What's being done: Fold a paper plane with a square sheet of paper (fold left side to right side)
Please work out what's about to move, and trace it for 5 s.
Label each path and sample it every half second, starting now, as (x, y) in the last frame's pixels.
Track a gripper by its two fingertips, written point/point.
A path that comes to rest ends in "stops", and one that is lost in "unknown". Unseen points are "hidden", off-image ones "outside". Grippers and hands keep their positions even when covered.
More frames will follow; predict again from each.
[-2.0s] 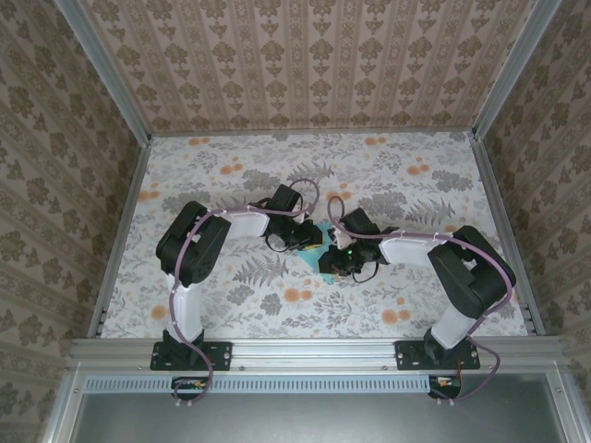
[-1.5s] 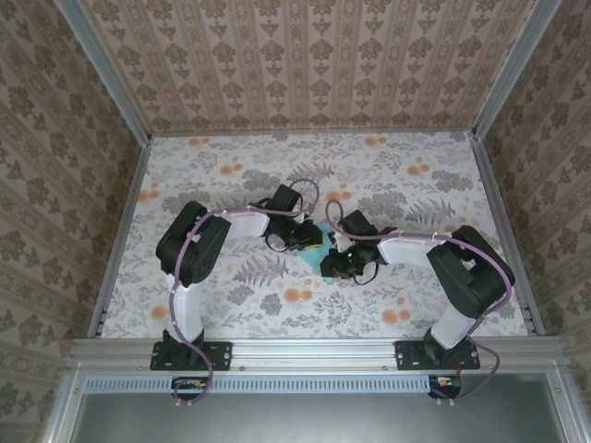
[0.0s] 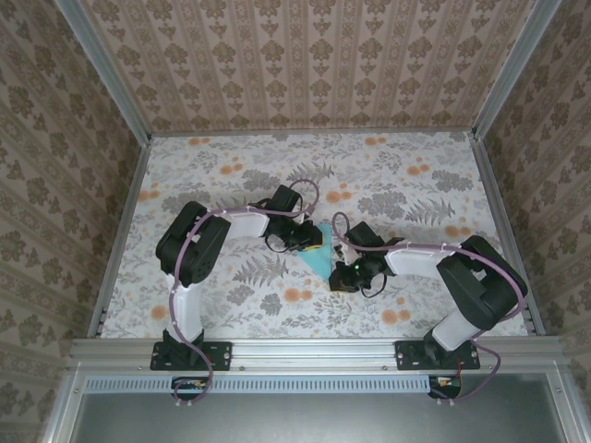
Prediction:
robot's left gripper: (317, 247)/(321, 245) (317, 247)/(321, 245) (317, 247)/(321, 245) (315, 241)/(320, 240) (320, 254)/(323, 254) (322, 259)/(324, 259) (321, 258)/(321, 258) (315, 250)/(316, 250) (309, 237)/(309, 237) (303, 229)/(304, 229) (298, 224)/(301, 223)
robot's right gripper: (330, 290)/(331, 290) (325, 270)/(326, 270) (327, 274)/(327, 274) stops

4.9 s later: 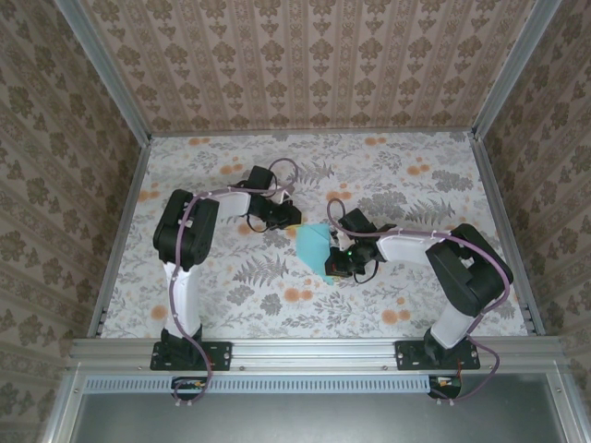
light blue folded paper: (315, 249) (316, 249) (317, 249) (318, 249) (319, 249) (319, 249) (319, 244) (319, 213) (323, 205) (326, 205) (329, 205)
robot's left gripper: (299, 224)/(301, 224) (276, 214)/(285, 211) (294, 240)/(304, 236) (300, 242)/(310, 237) (301, 242)/(311, 237) (309, 239)/(316, 235) (317, 227)/(318, 227) (314, 195)/(314, 195) (318, 185)/(318, 185) (319, 188)/(319, 188) (318, 191)/(320, 190)
robot's right gripper: (328, 275)/(328, 276) (325, 263)/(335, 265) (329, 253)/(345, 253) (324, 247)/(337, 246) (330, 242)/(330, 242) (331, 241)/(332, 241) (340, 236)/(355, 238) (341, 227)/(355, 234) (330, 235)/(337, 244) (333, 219)/(336, 223) (338, 215)/(338, 216)

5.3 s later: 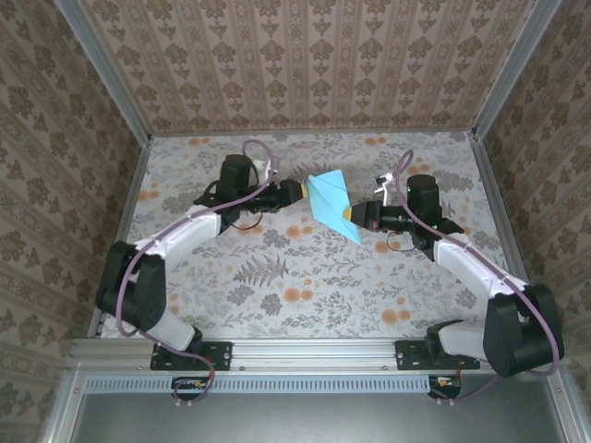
light blue folded paper: (331, 203) (335, 215) (329, 232) (328, 248) (328, 249) (328, 249) (328, 250) (328, 252) stops
robot's left gripper: (297, 199)/(306, 194) (246, 199)/(269, 195) (218, 201)/(245, 195) (223, 205)/(249, 198) (249, 221)/(269, 212) (294, 233)/(309, 226) (313, 233)/(315, 232) (311, 235)/(311, 235) stops
robot's right gripper: (343, 214)/(344, 215) (345, 228)/(348, 227) (338, 237)/(339, 235) (327, 265)/(332, 256) (323, 259)/(340, 246) (339, 239)/(369, 233) (351, 235)/(379, 234) (343, 232)/(358, 233) (332, 232)/(342, 234) (331, 233)/(336, 235) (335, 234)/(335, 234)

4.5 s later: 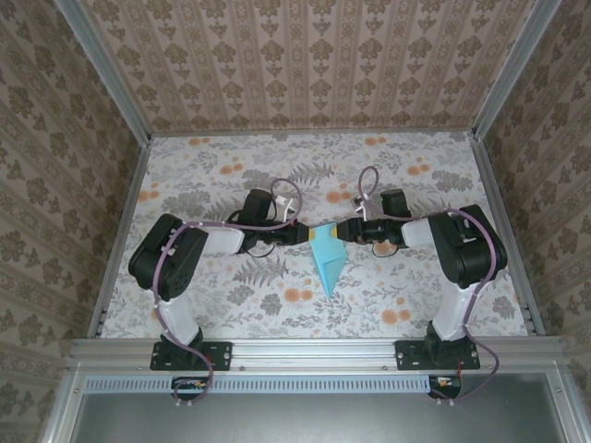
light blue folded paper: (328, 255) (329, 257) (329, 258) (327, 256) (325, 255) (324, 255) (323, 255) (322, 251) (323, 248) (322, 244) (317, 244)
robot's left gripper: (313, 236)/(313, 236) (310, 238)/(312, 238) (297, 225)/(309, 228) (317, 260)/(332, 271) (319, 262)/(337, 275) (321, 267)/(329, 273) (325, 271)/(325, 272) (323, 268)/(323, 268) (327, 263)/(327, 263) (327, 256)/(327, 256) (321, 257)/(321, 257)
robot's right gripper: (331, 233)/(336, 235) (335, 234)/(335, 234) (339, 238)/(340, 239) (336, 232)/(336, 232) (336, 237)/(336, 237) (336, 237)/(336, 237) (337, 237)/(337, 237) (336, 227)/(347, 232) (344, 229)/(362, 235) (341, 242)/(357, 248) (333, 243)/(349, 247)

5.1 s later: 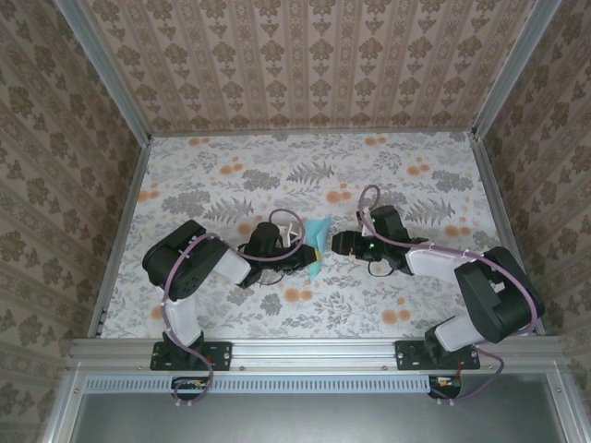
robot's left gripper: (319, 257)/(319, 257) (319, 254)/(319, 254) (318, 255)/(318, 255) (316, 255)/(317, 254) (306, 250)/(311, 246) (311, 247)/(316, 242) (313, 243)/(313, 243) (310, 239)/(310, 239) stops
robot's right gripper: (331, 244)/(347, 248) (321, 241)/(335, 245) (319, 236)/(329, 240) (318, 235)/(327, 239) (318, 236)/(327, 239) (318, 235)/(327, 239) (318, 235)/(327, 239) (317, 232)/(331, 238) (308, 215)/(330, 226) (306, 214)/(328, 225) (304, 212)/(326, 223)

